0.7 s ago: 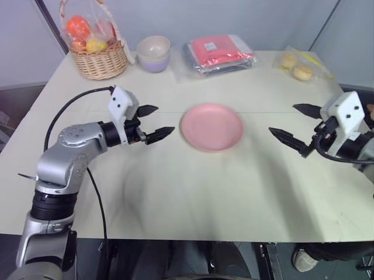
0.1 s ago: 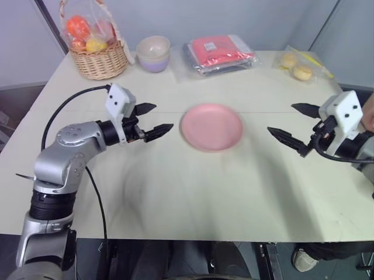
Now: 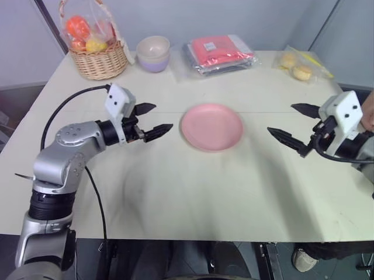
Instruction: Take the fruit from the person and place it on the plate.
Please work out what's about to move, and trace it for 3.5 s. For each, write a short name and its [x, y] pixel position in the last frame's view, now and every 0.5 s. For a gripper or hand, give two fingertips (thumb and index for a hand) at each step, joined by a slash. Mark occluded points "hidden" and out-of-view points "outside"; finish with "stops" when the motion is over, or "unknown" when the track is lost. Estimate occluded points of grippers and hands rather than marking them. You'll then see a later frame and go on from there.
yellow banana: hidden hidden [306, 58] [224, 28] [226, 32] [226, 31] [223, 60] [217, 111]
right gripper: [290, 106]/[267, 128] [290, 106]/[267, 129] [291, 104]/[268, 127] [277, 79]/[252, 99] [243, 47]/[219, 61] [226, 45]/[207, 55] [219, 72]/[208, 78] [215, 120]/[205, 125]
human hand: [372, 128]/[366, 126] [355, 97]/[345, 104] [302, 47]/[288, 55] [235, 3]/[220, 6] [231, 7]/[217, 14] [230, 8]/[215, 15] outside [351, 117]/[323, 113]

